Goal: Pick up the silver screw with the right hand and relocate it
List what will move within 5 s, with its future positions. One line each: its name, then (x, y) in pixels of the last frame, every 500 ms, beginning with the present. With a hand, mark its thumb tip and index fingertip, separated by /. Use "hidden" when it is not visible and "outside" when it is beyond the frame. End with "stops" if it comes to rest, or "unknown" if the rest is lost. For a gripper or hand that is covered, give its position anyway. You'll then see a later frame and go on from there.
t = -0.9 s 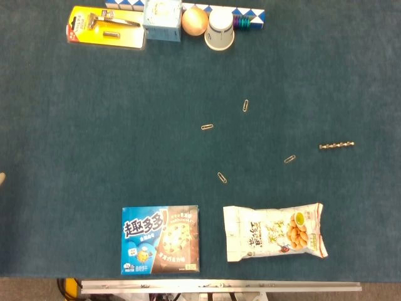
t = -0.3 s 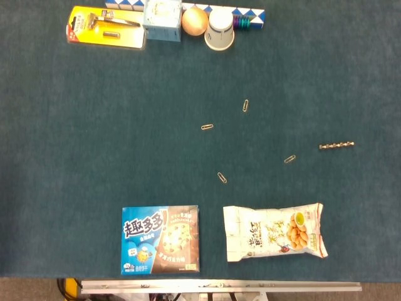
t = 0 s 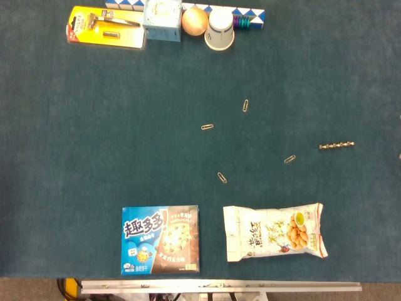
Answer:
silver screw-like magnetic rod: (336, 145) (336, 145) (336, 145) (336, 145) (336, 145) (336, 145) (336, 145) (336, 146) (336, 147) (330, 147) (316, 151)
right robot hand: (400, 156)/(400, 117) (380, 139)/(376, 110) (362, 144)/(356, 122) (355, 150)/(349, 130) (350, 152)/(345, 135) (349, 150)/(345, 137) (347, 149)/(344, 138) (346, 149)/(344, 140) (345, 149)/(344, 142) (341, 150)/(340, 142) (328, 153)/(326, 145)

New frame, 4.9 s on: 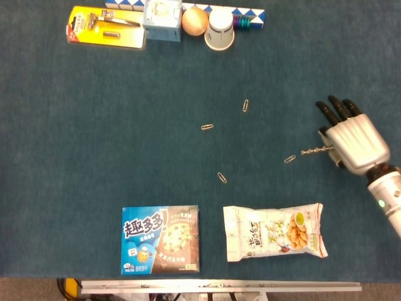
silver screw-like magnetic rod: (318, 150) (306, 154) (295, 142) (281, 125) (269, 110) (259, 102) (263, 100) (294, 106) (316, 117) (320, 120) (320, 120)
metal paper clip: (289, 159) (290, 159) (280, 148) (266, 131) (255, 116) (245, 109) (248, 106) (278, 112) (301, 120) stops
metal paper clip: (246, 105) (246, 105) (246, 105) (246, 105) (246, 105) (242, 105) (249, 105) (279, 110) (301, 119) stops
right robot hand: (330, 152)/(328, 144) (317, 156)/(315, 148) (307, 144)/(304, 136) (292, 128)/(289, 119) (279, 111)/(276, 104) (269, 104)/(265, 96) (273, 103)/(270, 95) (304, 109)/(302, 101) (326, 120)/(323, 112) (348, 127)/(331, 71) outside

